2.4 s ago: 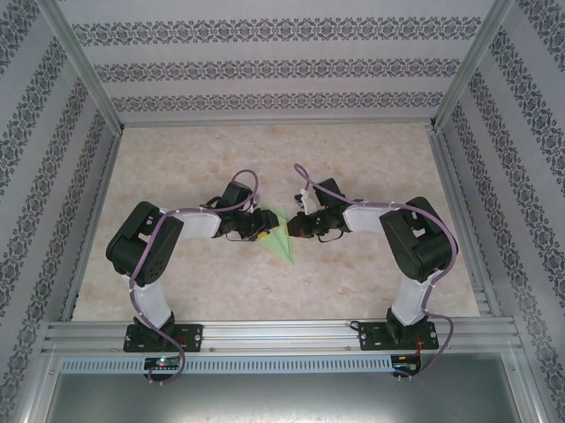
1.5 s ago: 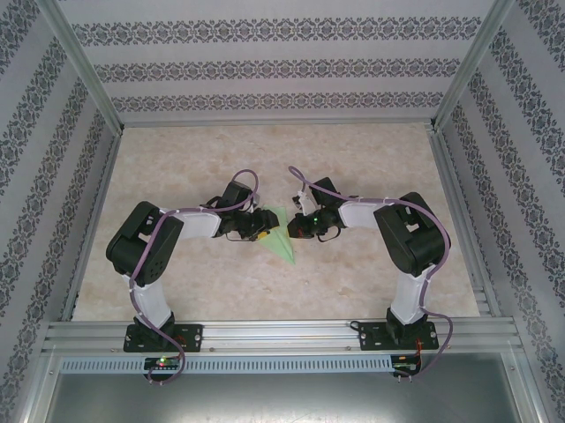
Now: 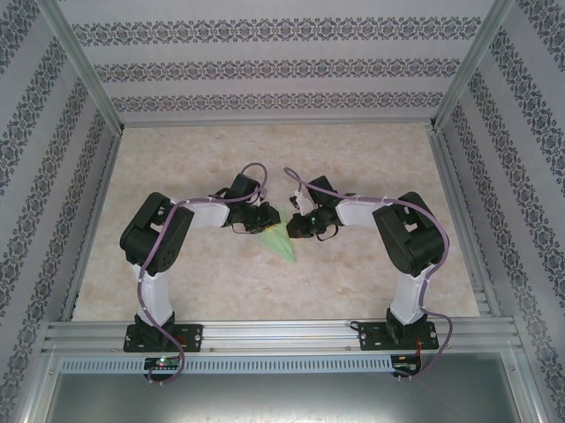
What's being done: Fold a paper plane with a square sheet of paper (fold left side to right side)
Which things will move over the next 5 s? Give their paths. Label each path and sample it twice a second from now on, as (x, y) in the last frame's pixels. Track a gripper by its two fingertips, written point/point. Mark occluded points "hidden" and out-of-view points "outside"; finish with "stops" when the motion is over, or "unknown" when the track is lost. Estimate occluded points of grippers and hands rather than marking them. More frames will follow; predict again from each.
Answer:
robot's right gripper: (288, 235)/(288, 235) (289, 225)/(294, 225) (278, 244)/(282, 244) (282, 252)/(287, 252) (285, 256)/(289, 256) (285, 259)/(289, 259) (287, 262)/(290, 262) (295, 271)/(298, 271) (286, 248)/(286, 248) (289, 252)/(289, 252) (289, 253)/(289, 253)

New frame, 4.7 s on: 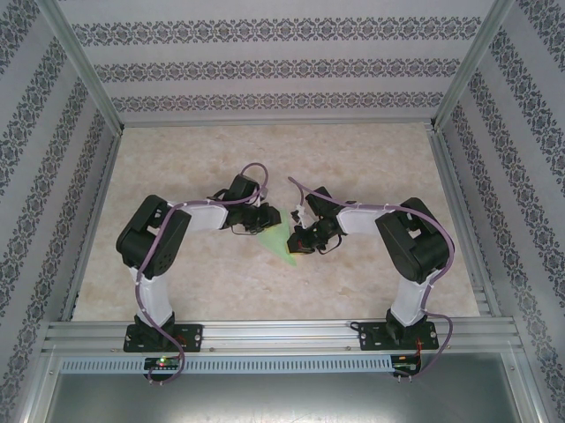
robot's left gripper: (276, 224)/(281, 222) (283, 233)/(285, 233) (287, 240)/(288, 239) (286, 239)/(287, 238) (278, 223)/(279, 223) (272, 210)/(273, 209) (266, 202)/(268, 201) (244, 192)/(252, 187) (259, 223)/(269, 217) (270, 219)/(279, 214) (282, 210)/(289, 206)
robot's right gripper: (290, 252)/(290, 253) (289, 253)/(290, 253) (289, 253)/(289, 253) (289, 253)/(290, 253) (289, 253)/(290, 253) (289, 253)/(290, 253) (289, 252)/(289, 252) (288, 246)/(293, 247) (301, 218)/(312, 221) (314, 211)/(325, 216) (319, 209)/(333, 216)

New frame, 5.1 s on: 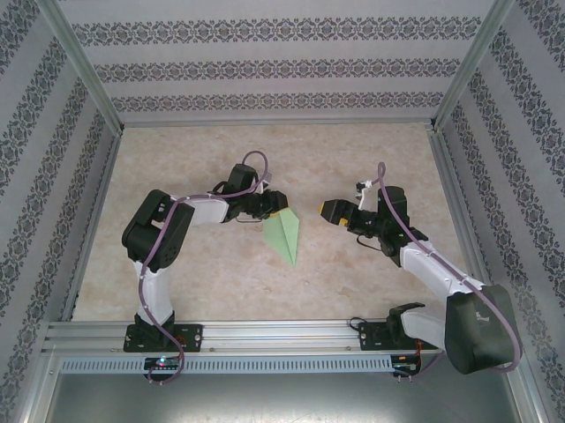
green folded paper: (283, 234) (285, 225) (279, 173) (286, 148) (289, 149) (292, 156) (296, 163) (308, 173) (299, 204) (301, 216) (303, 226)
robot's left gripper: (284, 209)/(290, 206) (289, 199)/(289, 199) (276, 141)/(276, 141) (278, 121)/(278, 121) (280, 123)/(281, 123) (283, 128)/(283, 128) (270, 148)/(277, 139) (206, 168)/(227, 165) (192, 184)/(216, 179) (193, 185)/(217, 179) (197, 186)/(221, 180)
robot's right gripper: (319, 208)/(333, 215) (317, 209)/(329, 217) (307, 194)/(315, 200) (292, 191)/(295, 198) (294, 179)/(294, 183) (295, 178)/(295, 179) (304, 185)/(304, 185) (324, 198)/(325, 197) (322, 209)/(323, 208) (317, 227)/(317, 224) (310, 250)/(314, 233)

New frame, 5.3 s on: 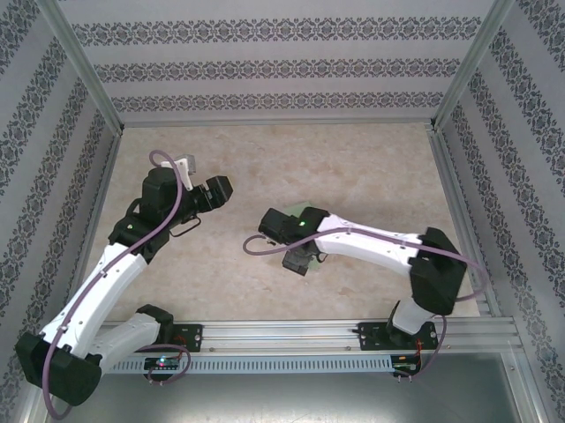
robot's left gripper: (206, 189)/(229, 183) (243, 208)/(261, 201) (277, 219)/(291, 214) (294, 217)/(296, 217) (287, 215)/(287, 215) (287, 217)/(287, 217) (287, 217)/(287, 217) (279, 216)/(287, 217) (271, 211)/(287, 219) (297, 238)/(316, 251) (296, 245)/(312, 256)
robot's right gripper: (300, 262)/(312, 237) (305, 221)/(330, 209) (323, 208)/(346, 207) (328, 206)/(346, 210) (315, 207)/(326, 211) (307, 207)/(311, 208) (303, 210)/(305, 210) (307, 212)/(307, 212) (313, 205)/(314, 206) stops

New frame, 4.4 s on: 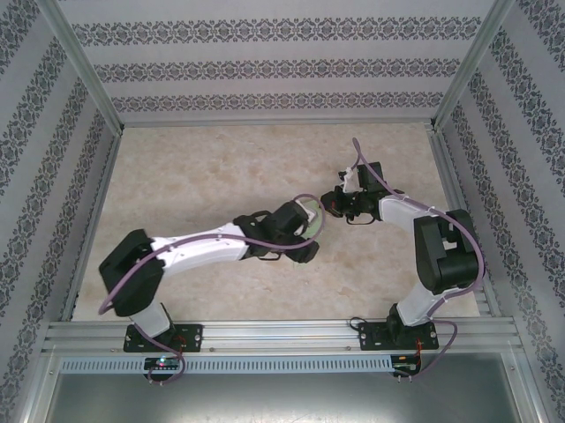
green folded paper: (305, 226) (305, 227) (304, 227) (306, 227) (306, 228) (313, 224) (321, 220) stops
robot's left gripper: (294, 236)/(312, 249) (299, 244)/(315, 256) (297, 246)/(306, 253) (301, 249)/(304, 251) (306, 245)/(308, 245) (314, 239)/(315, 239) (317, 234)/(318, 234) (319, 236)/(320, 236) (319, 238)/(320, 238) (316, 239)/(322, 237) (308, 232)/(316, 229)
robot's right gripper: (317, 206)/(317, 206) (317, 207)/(317, 207) (316, 209)/(316, 210) (315, 208)/(319, 211) (342, 194)/(355, 201) (337, 219)/(349, 226) (324, 220)/(335, 226) (321, 219)/(332, 226) stops

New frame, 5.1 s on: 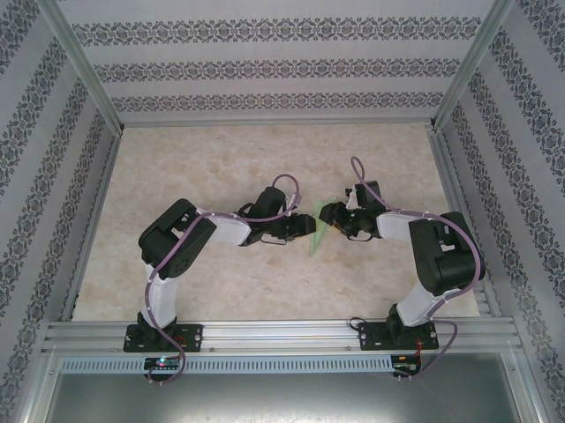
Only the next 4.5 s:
robot's right gripper: (320, 217)/(330, 224) (320, 217)/(330, 224) (325, 203)/(339, 213) (321, 197)/(337, 210) (318, 194)/(334, 208) (317, 195)/(333, 208) (315, 197)/(333, 209) (315, 198)/(333, 209) (315, 198)/(332, 209) (323, 192)/(338, 201)

